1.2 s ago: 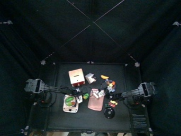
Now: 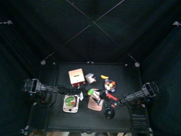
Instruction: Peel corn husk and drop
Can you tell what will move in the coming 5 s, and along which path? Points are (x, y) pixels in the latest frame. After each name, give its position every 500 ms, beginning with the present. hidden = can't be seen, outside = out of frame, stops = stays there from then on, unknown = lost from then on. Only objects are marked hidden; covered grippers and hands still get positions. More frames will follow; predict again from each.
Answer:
robot's right gripper: (95, 95) (94, 94) (94, 93) (94, 93) (94, 93) (94, 93) (94, 93) (94, 93) (93, 94) (92, 94) (91, 94)

